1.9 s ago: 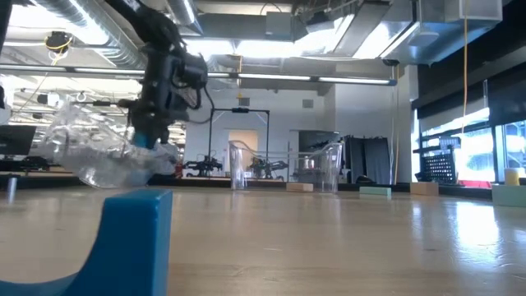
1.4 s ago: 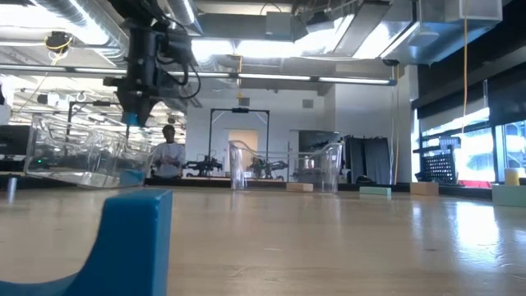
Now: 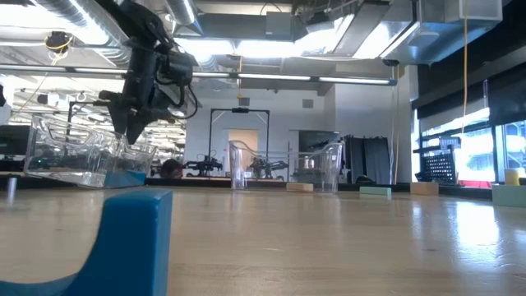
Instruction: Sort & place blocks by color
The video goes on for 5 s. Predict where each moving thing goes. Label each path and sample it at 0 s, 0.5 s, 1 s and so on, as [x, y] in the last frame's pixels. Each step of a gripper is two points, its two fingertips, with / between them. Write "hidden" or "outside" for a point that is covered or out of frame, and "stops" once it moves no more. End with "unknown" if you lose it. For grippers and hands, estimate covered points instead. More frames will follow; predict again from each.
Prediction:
clear plastic bin: [87, 154] [96, 154] [102, 155] [103, 154] [103, 154] [104, 153] [108, 155] [111, 158] stops
blue block: [121, 179] [130, 180] [137, 180] [137, 180] [138, 180] [138, 179] [142, 180] [145, 180] stops
blue block: [132, 178] [140, 177] [145, 176] [146, 176] [146, 176] [146, 176] [150, 177] stops
robot's left gripper: [122, 139]/[132, 144] [135, 148]/[145, 152] [134, 148]/[144, 151] [130, 132]/[140, 135] [120, 121]/[129, 126] [130, 139]/[140, 145] [144, 154]/[153, 159] [148, 157]/[156, 161] [162, 123]/[170, 124] [170, 93]/[177, 91] [165, 91]/[170, 88]
robot's right gripper: outside outside outside outside outside outside outside outside outside outside [362, 56]/[377, 62]

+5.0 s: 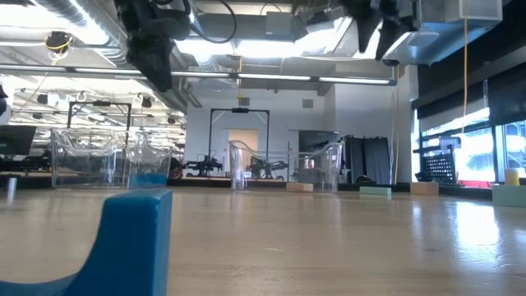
thick green block: [513, 196] [513, 196] [513, 196] [513, 196] [513, 196] [513, 196] [513, 196] [513, 196] [506, 195] [496, 193] [502, 193]
robot's left gripper: [165, 91]/[170, 88] [151, 90]/[154, 88] [144, 77]/[149, 75] stops
robot's right gripper: [362, 56]/[377, 62] [380, 83]/[394, 90] [443, 82]/[466, 87] [494, 117]/[522, 116] [502, 144]/outside [487, 157]/[520, 154] [477, 168]/[512, 164] [482, 189]/[515, 180] [476, 206]/[506, 196] [478, 205]/[494, 200] [478, 205]/[480, 204]

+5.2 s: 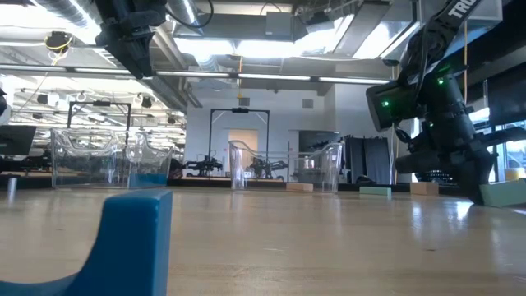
thick green block: [505, 193] [507, 194] [508, 195] [486, 196] stops
robot's right gripper: [478, 205]/[479, 205] [477, 205]/[479, 204] [479, 205]/[479, 205] [438, 179]/[439, 179] [424, 172]/[424, 172] [417, 170]/[417, 171] [428, 168]/[430, 174] [445, 156]/[454, 161] [479, 178]/[487, 176] [478, 200]/[489, 198] [482, 209]/[492, 208]

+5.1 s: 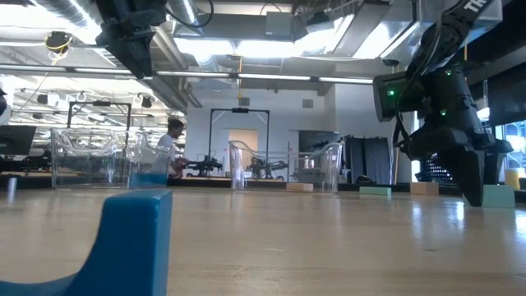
thick green block: [488, 196] [478, 195] [438, 165] hidden hidden hidden hidden hidden hidden hidden hidden
robot's left gripper: [143, 77]/[150, 75] [143, 77]/[150, 75] [144, 78]/[147, 74] [144, 76]/[143, 69] stops
robot's right gripper: [482, 209]/[491, 208] [463, 202]/[472, 201] [428, 168]/[435, 171] [428, 96]/[431, 101] [510, 33]/[512, 42] outside outside outside outside outside [480, 28]/[502, 40]

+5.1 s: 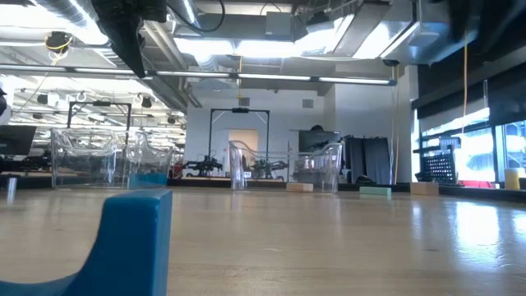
clear plastic bin: [285, 168] [285, 168] [285, 168] [285, 168] [285, 168] [285, 168] [285, 168] [283, 168] [278, 168] stops
robot's right gripper: [453, 42]/[473, 51] [380, 95]/[395, 97] [361, 136]/[374, 139] [376, 170]/[388, 173] [380, 179]/[392, 180] [377, 191]/[389, 191] [385, 198]/[396, 198] [364, 175]/[378, 176] [356, 184]/[371, 185] [360, 179]/[375, 179] [365, 174]/[380, 174]

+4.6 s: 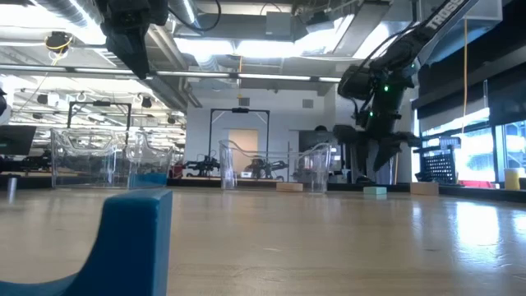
flat green block: [375, 191] [375, 191] [381, 192] [395, 193] [398, 194] stops
robot's left gripper: [145, 77]/[147, 72] [145, 77]/[147, 73] [145, 77]/[147, 73] [145, 77]/[148, 73] [145, 77]/[147, 73] [145, 77]/[147, 72] [145, 76]/[144, 69] [157, 74]/[157, 69] [155, 79]/[152, 75] stops
robot's right gripper: [361, 171]/[375, 171] [367, 179]/[381, 178] [366, 190]/[380, 190] [390, 190]/[404, 189] [390, 182]/[405, 184] [388, 178]/[403, 180] [393, 179]/[399, 180] [390, 179]/[406, 181] [386, 181]/[411, 182] [390, 198]/[415, 197] [395, 204]/[412, 203]

